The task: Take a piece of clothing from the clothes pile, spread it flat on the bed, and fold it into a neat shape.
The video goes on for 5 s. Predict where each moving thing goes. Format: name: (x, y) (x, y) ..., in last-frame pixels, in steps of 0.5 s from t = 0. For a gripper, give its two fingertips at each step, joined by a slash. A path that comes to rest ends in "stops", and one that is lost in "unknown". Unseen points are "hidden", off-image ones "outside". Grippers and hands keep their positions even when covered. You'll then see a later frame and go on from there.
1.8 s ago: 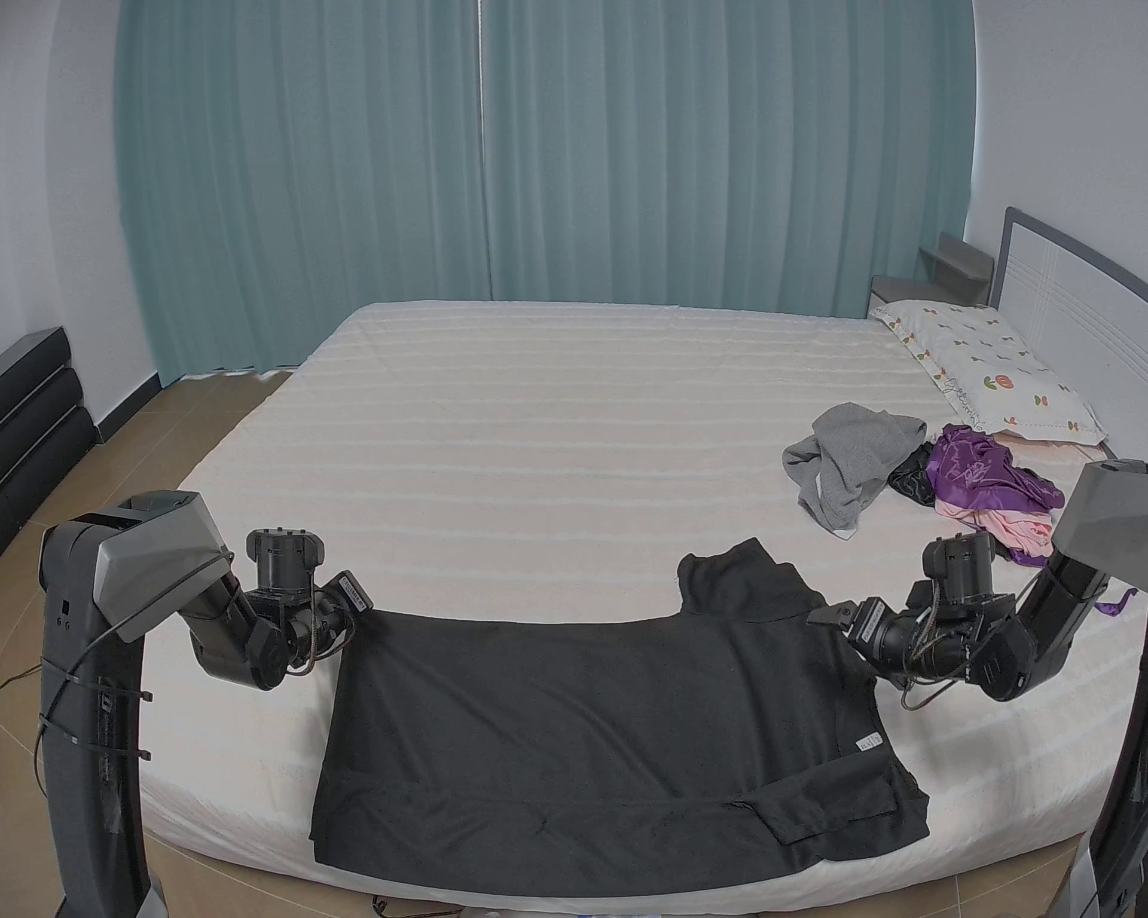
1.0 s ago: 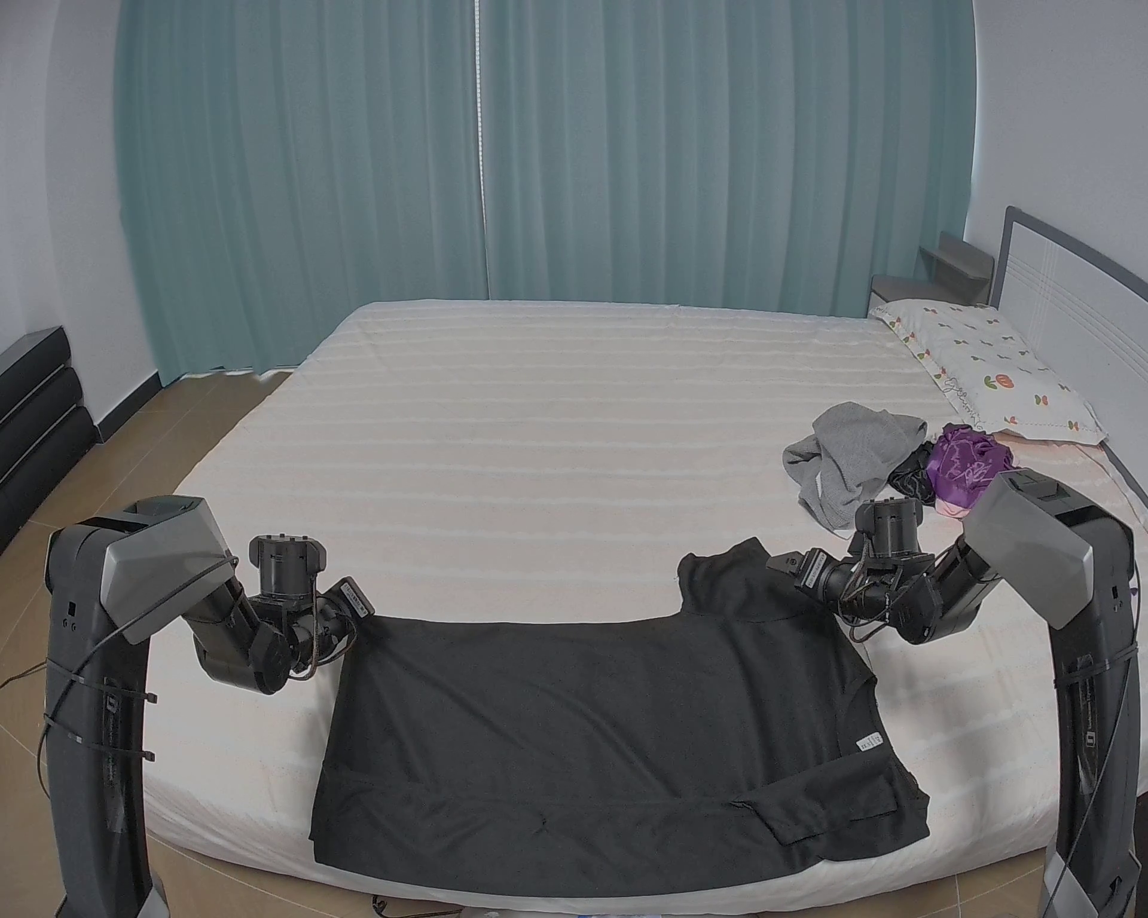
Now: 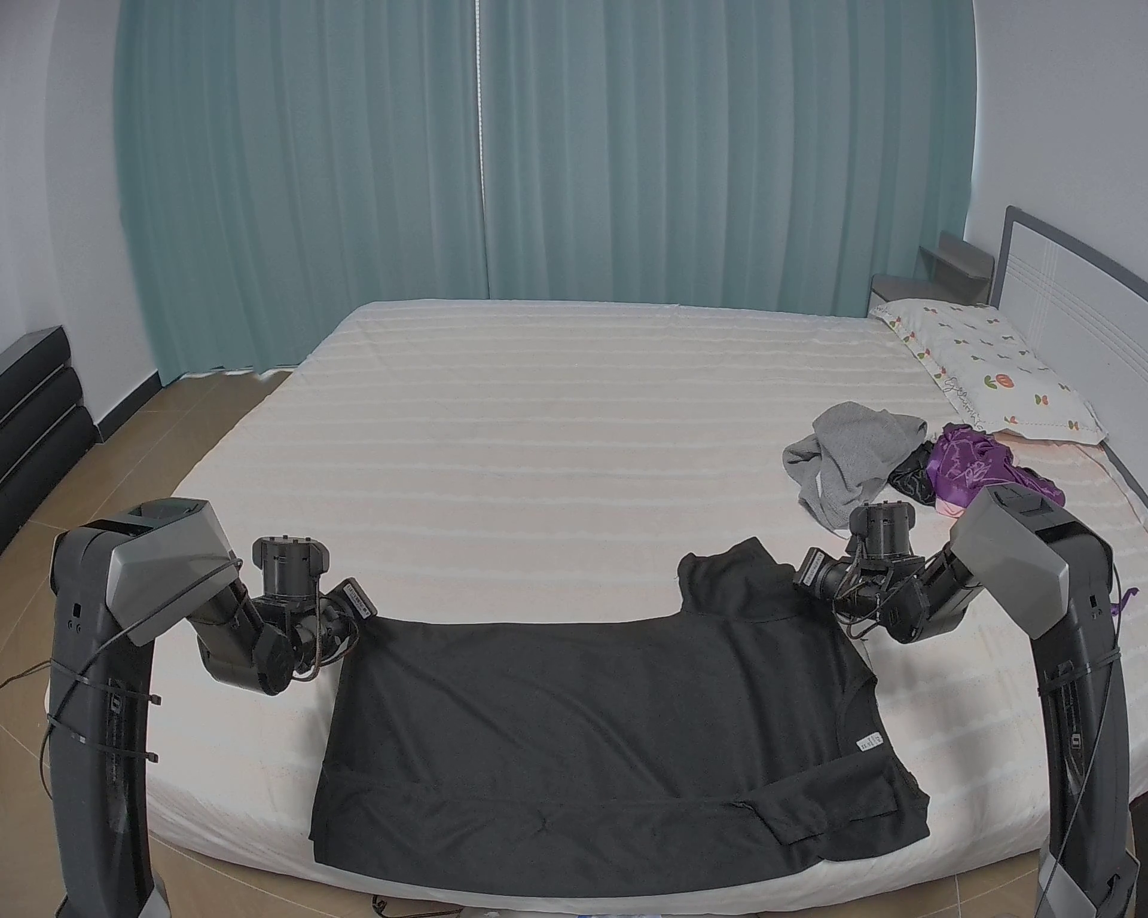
black T-shirt: (621, 744) (621, 744) (621, 744) (621, 740) (620, 724) (619, 710) (619, 705) (618, 714) (617, 728) (621, 746) (621, 751)
robot's left gripper: (356, 610)/(359, 607) (356, 610)/(358, 607) (356, 610)/(359, 608) (355, 600)/(358, 598) (346, 579)/(349, 577) (345, 563)/(348, 561) (346, 570)/(349, 567) (338, 576)/(341, 574) (326, 604)/(329, 602) (324, 665)/(327, 663) (320, 694)/(323, 692)
robot's right gripper: (799, 578)/(801, 580) (792, 565)/(827, 589) (797, 584)/(810, 593) (816, 581)/(818, 583) (833, 555)/(835, 558) (835, 536)/(837, 539) (840, 544)/(842, 546) (852, 565)/(854, 568) (867, 598)/(869, 601) (872, 661)/(874, 663) (874, 684)/(877, 685)

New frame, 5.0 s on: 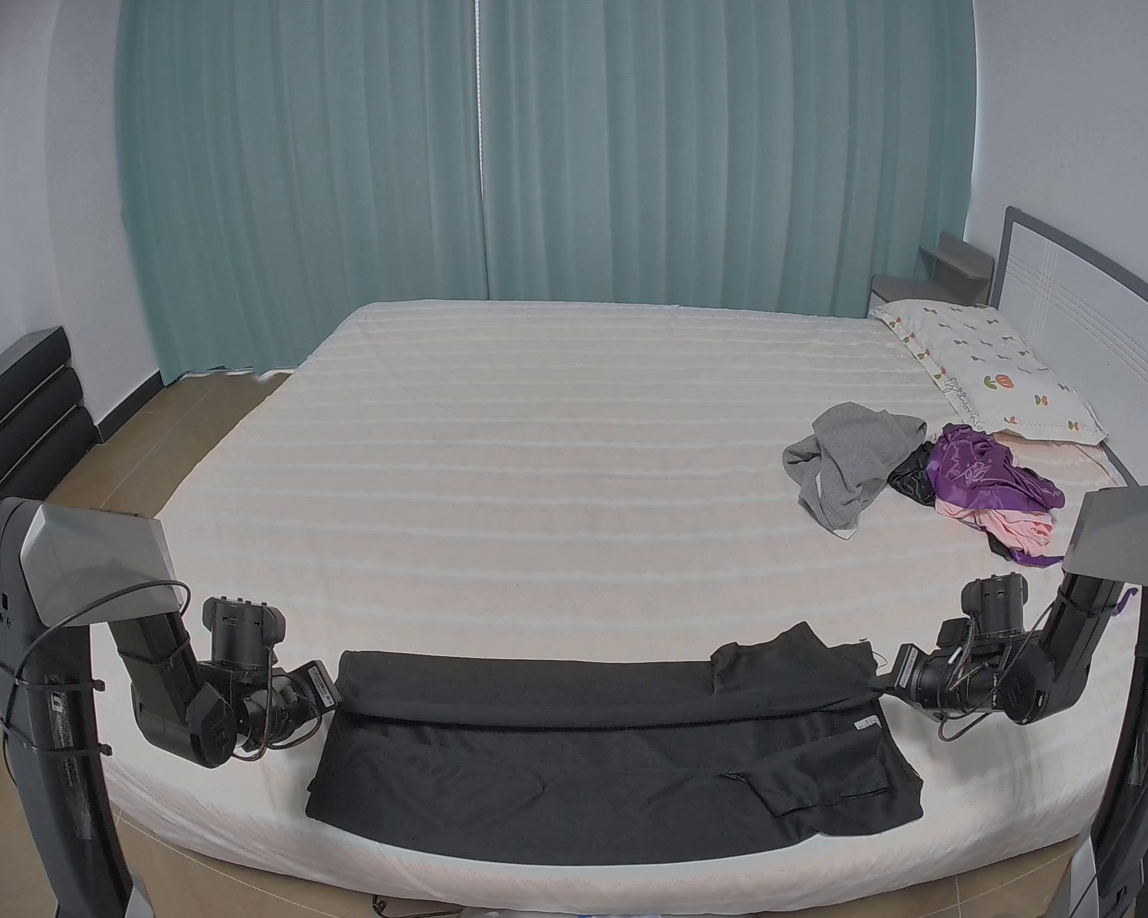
robot's left gripper: (320, 694)/(323, 692) (303, 720)/(362, 695) (304, 665)/(365, 633) (337, 660)/(385, 634) (346, 651)/(350, 649) (347, 652)/(350, 650) (343, 653)/(357, 644) (329, 634)/(381, 583) (395, 678)/(459, 632) (407, 714)/(474, 674) (394, 726)/(465, 690)
robot's right gripper: (874, 684)/(877, 685) (834, 682)/(885, 702) (847, 627)/(897, 657) (850, 636)/(898, 669) (854, 647)/(884, 668) (869, 649)/(873, 652) (865, 638)/(884, 654) (858, 612)/(902, 656) (849, 628)/(894, 673) (835, 641)/(882, 683) (835, 642)/(882, 685)

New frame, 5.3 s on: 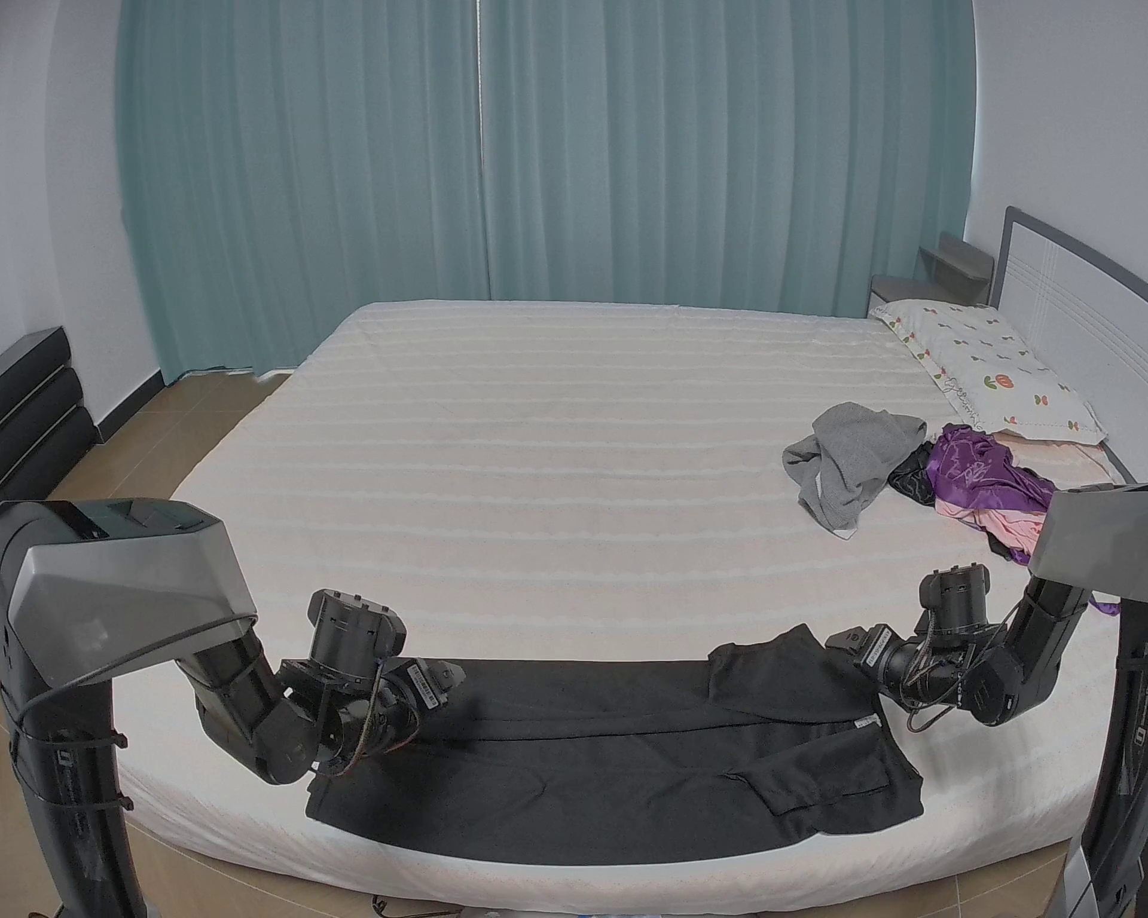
robot's left gripper: (388, 714)/(458, 676) (364, 689)/(431, 649) (357, 685)/(424, 644) (344, 676)/(408, 633) (327, 667)/(385, 623) (344, 666)/(392, 634) (351, 654)/(354, 652) (348, 655)/(351, 652) (334, 667)/(367, 641) (312, 699)/(366, 653) (315, 721)/(371, 681)
robot's right gripper: (829, 645)/(878, 687) (824, 669)/(879, 698) (836, 687)/(850, 694) (856, 702)/(860, 703) (848, 704)/(871, 713) (857, 649)/(908, 682) (850, 647)/(880, 668) (876, 649)/(879, 652) (858, 636)/(895, 668) (864, 652)/(905, 699) (867, 674)/(910, 717)

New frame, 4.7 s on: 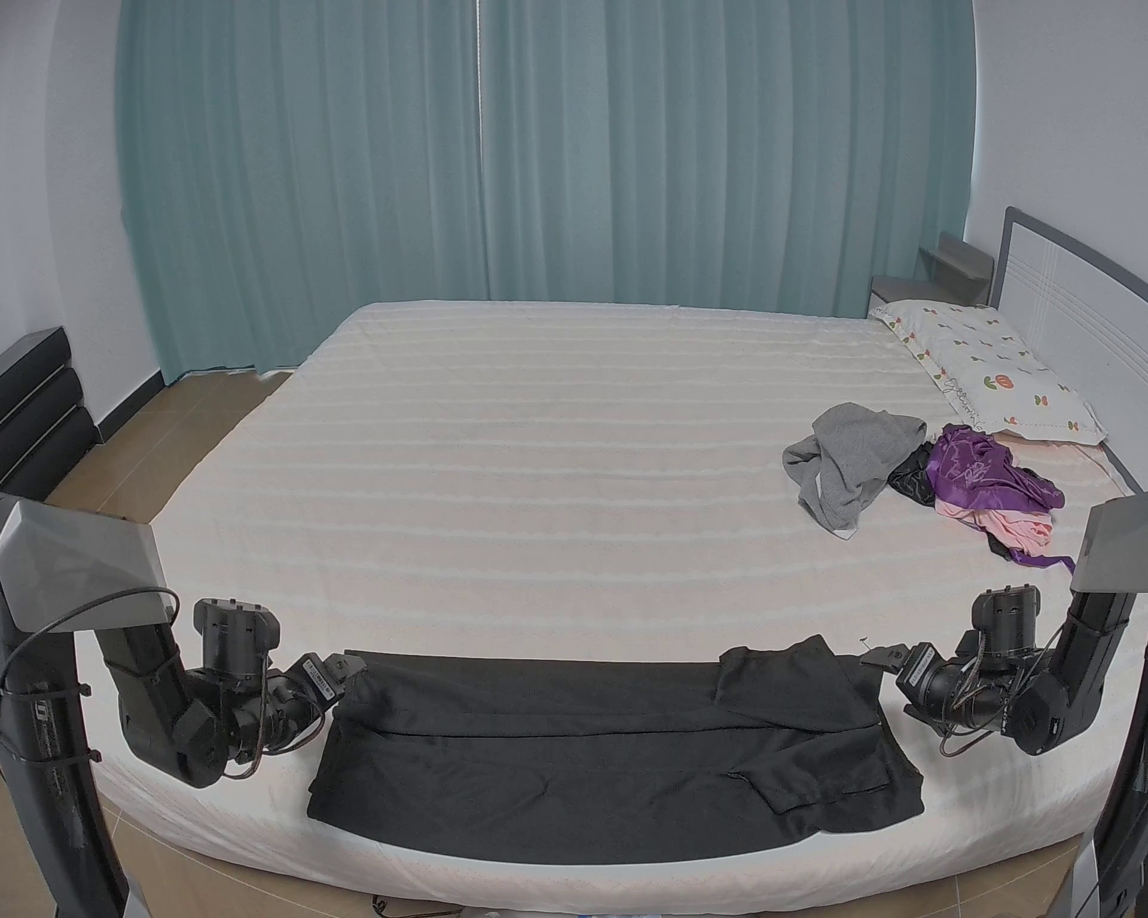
robot's left gripper: (307, 712)/(360, 666) (331, 719)/(390, 684) (336, 736)/(398, 706) (342, 730)/(371, 716) (343, 728)/(347, 726) (342, 728)/(346, 726) (332, 723)/(336, 721) (332, 721)/(336, 718) (337, 721)/(341, 719) (304, 731)/(362, 694) (322, 706)/(378, 664)
robot's right gripper: (867, 661)/(908, 708) (863, 682)/(909, 723) (862, 687)/(908, 726) (855, 683)/(904, 716) (840, 719)/(895, 734) (832, 725)/(883, 738) (880, 731)/(882, 732) (883, 706)/(886, 708) (874, 707)/(879, 710) (860, 686)/(906, 714) (863, 673)/(907, 704)

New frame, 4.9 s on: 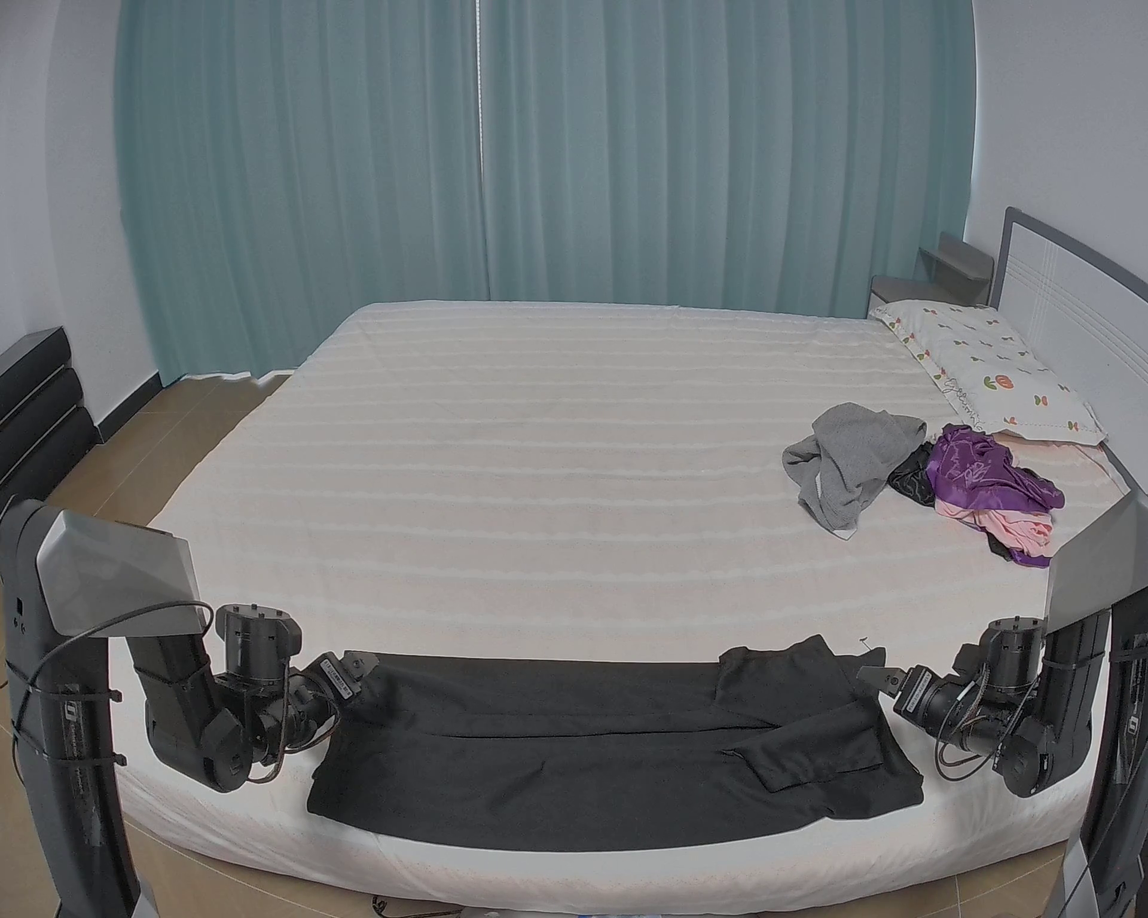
robot's left gripper: (318, 705)/(373, 662) (335, 701)/(344, 695) (335, 700)/(339, 698) (324, 700)/(327, 697) (325, 706)/(335, 699) (315, 705)/(372, 666) (329, 693)/(392, 667) (331, 712)/(397, 693) (340, 721)/(408, 706) (369, 722)/(381, 720) (364, 715)/(369, 714)
robot's right gripper: (863, 673)/(907, 705) (848, 675)/(893, 705) (867, 696)/(871, 699) (882, 700)/(885, 702) (853, 702)/(888, 725) (870, 668)/(911, 706) (867, 668)/(905, 709) stops

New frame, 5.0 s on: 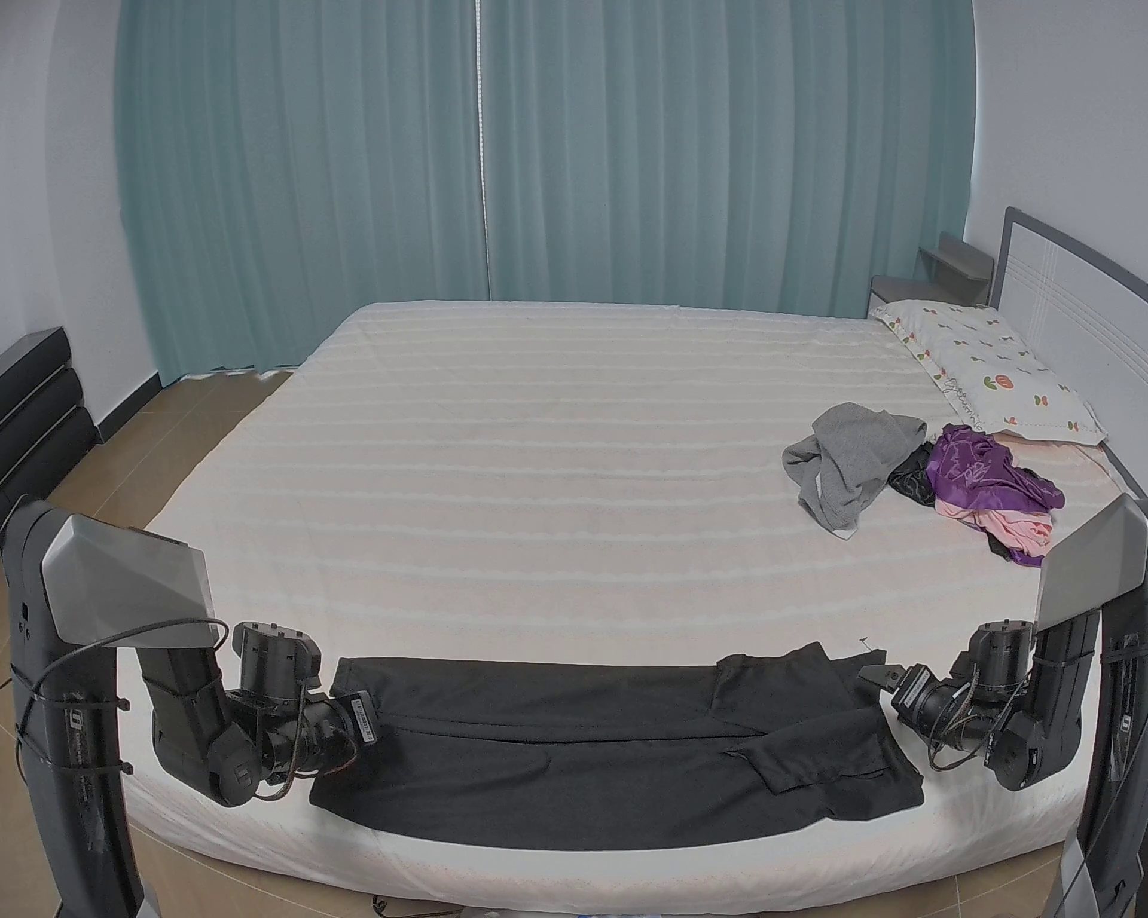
black T-shirt: (617, 748) (620, 732) (621, 724) (608, 723) (558, 726) (527, 731) (520, 716) (528, 706) (506, 706) (483, 713) (462, 721)
robot's left gripper: (364, 715)/(369, 714) (365, 713)/(370, 711) (369, 705)/(375, 703) (380, 700)/(386, 698) (414, 685)/(420, 683) (433, 679)/(439, 677) (436, 681)/(441, 679) (445, 667)/(451, 665) (467, 662)/(473, 659) (492, 646)/(499, 644) (510, 654)/(554, 640)

